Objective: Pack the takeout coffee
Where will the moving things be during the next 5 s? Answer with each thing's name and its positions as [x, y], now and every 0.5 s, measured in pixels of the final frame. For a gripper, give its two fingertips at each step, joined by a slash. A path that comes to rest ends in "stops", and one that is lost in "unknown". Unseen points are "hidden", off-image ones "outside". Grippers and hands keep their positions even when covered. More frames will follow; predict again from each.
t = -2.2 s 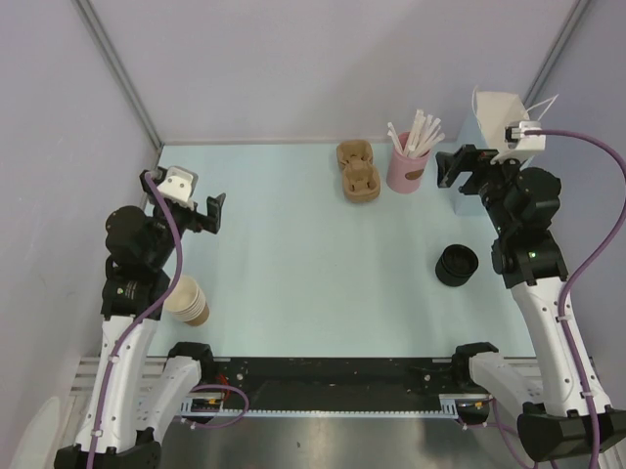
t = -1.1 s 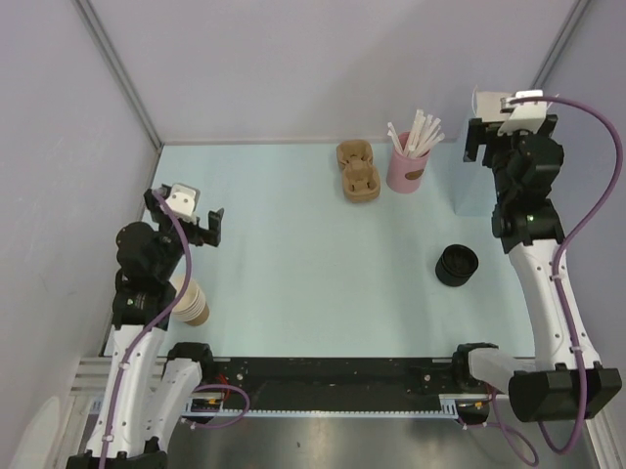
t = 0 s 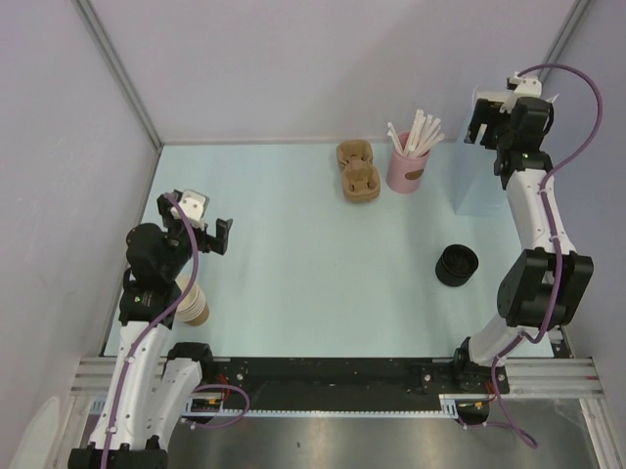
robot's right gripper: [471, 127]/[505, 131] [444, 120]/[482, 111] [343, 142]/[363, 107] [353, 164]/[360, 133] [359, 187]/[360, 157] [357, 184]/[358, 164] [356, 178]/[357, 169] [352, 177]/[353, 167] [352, 175]/[354, 164] [345, 175]/[352, 166] [352, 163]/[363, 158]

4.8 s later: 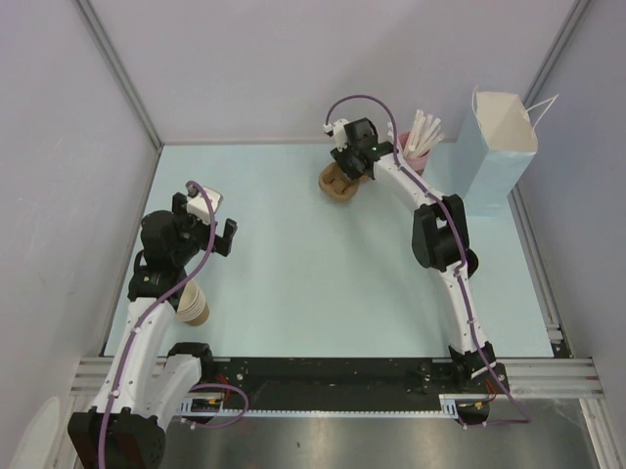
brown pulp cup carrier: [350, 171] [353, 160] [354, 161] [354, 161] [355, 160] [357, 160] [355, 154] [355, 158] [385, 228] [412, 273] [409, 282]
stack of brown pulp cup carriers: [350, 173] [353, 162] stops
robot's right gripper: [349, 174]/[357, 168] [350, 158]/[365, 151] [345, 157]/[363, 148] [349, 163]/[361, 155] [351, 160]/[359, 155] [354, 160]/[362, 155] [355, 151]/[362, 146] [346, 149]/[353, 144] [388, 240]/[391, 233] [410, 279]/[414, 270] [409, 280]/[420, 252]

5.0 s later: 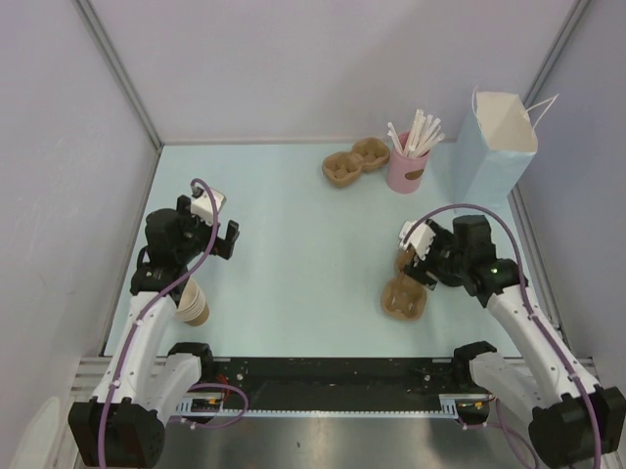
light blue paper bag: [494, 152] [494, 152] [494, 152] [494, 152] [494, 152] [494, 152] [494, 152] [492, 152] [496, 137] [473, 107] [370, 122]
robot's right gripper: [411, 270]/[425, 242] [472, 153]/[507, 145] [492, 118]/[525, 118] [477, 122]/[507, 121] [488, 122]/[518, 123] [476, 121]/[504, 119] [468, 131]/[495, 127] [472, 128]/[481, 127] [491, 111]/[491, 111] [456, 86]/[456, 86] [372, 113]/[372, 113]

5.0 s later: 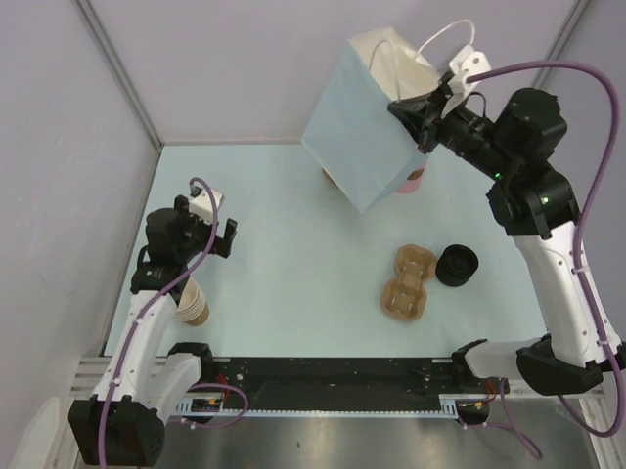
brown pulp cup carrier: [409, 282] [409, 282] [409, 282] [409, 282] [409, 282] [409, 282] [409, 282] [410, 280] [413, 269] [421, 239] [421, 215]
light blue paper bag: [372, 118] [352, 160] [332, 202] [319, 229] stops
robot's left gripper: [202, 216]/[234, 231] [194, 211]/[228, 224] [193, 210]/[227, 223] [193, 209]/[227, 222] [193, 210]/[228, 222] [194, 210]/[228, 223] [194, 210]/[228, 223] [194, 210]/[228, 223] [194, 210]/[228, 223] [190, 210]/[225, 222] [188, 191]/[224, 216]
robot's right gripper: [388, 104]/[388, 104] [290, 178]/[290, 178] [287, 224]/[292, 203] [348, 220]/[356, 175] [396, 273]/[404, 239] [402, 289]/[407, 259] [406, 289]/[412, 261] [408, 291]/[414, 265] [408, 286]/[411, 272] [418, 251]/[424, 238] [415, 220]/[424, 208]

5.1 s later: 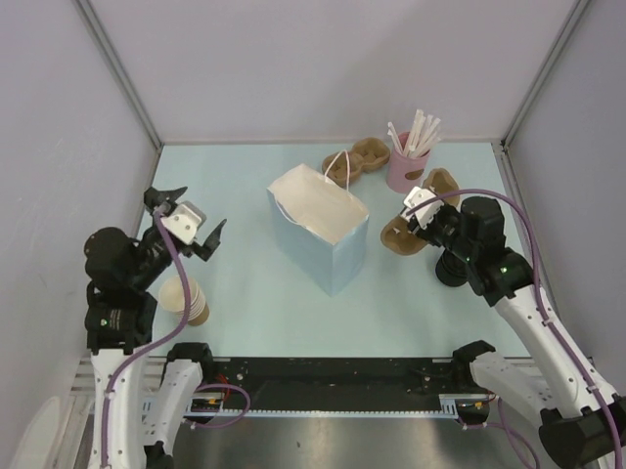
brown pulp cup carrier: [421, 212] [429, 209] [433, 210] [434, 211] stops
light blue paper bag: [319, 229] [319, 229] [319, 229] [319, 229] [308, 233] [290, 240] [290, 253] [307, 249] [303, 255] stops
robot's left gripper: [189, 187]/[225, 217] [290, 194]/[307, 235] [328, 212]/[337, 252] [345, 224]/[350, 252] [346, 240]/[346, 240] [323, 251]/[323, 251] [320, 285]/[320, 285] [321, 264]/[311, 290] [271, 177]/[288, 223] [253, 152]/[280, 185] [213, 123]/[255, 149]
robot's right gripper: [416, 217]/[425, 206] [426, 211]/[437, 200] [431, 214]/[442, 204] [429, 215]/[440, 206] stops

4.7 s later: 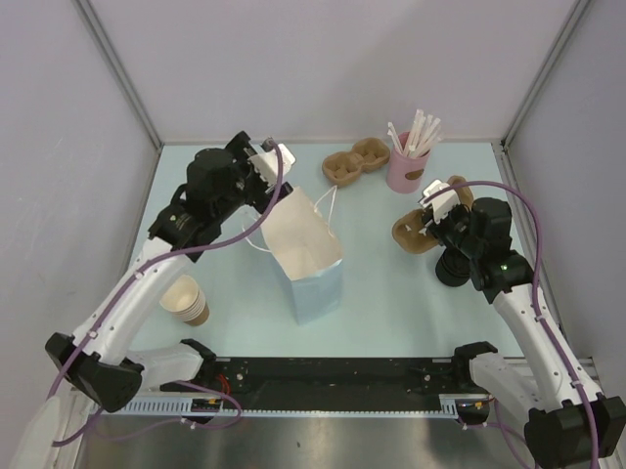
brown pulp cup carrier: [433, 215] [433, 215] [432, 215] [432, 215] [432, 215] [432, 215] [431, 215] [437, 204] [419, 166] [368, 169] [339, 192]
light blue paper bag: [303, 255] [303, 255] [303, 255] [301, 250] [296, 238] [291, 235] [302, 250] [321, 254] [329, 250] stops
robot's left gripper: [250, 150]/[278, 182] [203, 153]/[239, 172] [233, 200]/[261, 222] [246, 215]/[253, 221] [265, 195]/[265, 195] [271, 180]/[271, 180] [283, 185]/[283, 185] [279, 181]/[294, 198] [272, 177]/[296, 204] [264, 181]/[290, 207] [254, 178]/[282, 202]
robot's right gripper: [429, 219]/[439, 209] [428, 219]/[439, 209] [428, 219]/[439, 209] [428, 219]/[439, 209] [428, 219]/[439, 209] [427, 219]/[438, 210] [427, 219]/[437, 210] [429, 217]/[440, 208] [427, 166]/[441, 155] [360, 172]/[370, 159] [323, 204]/[330, 196]

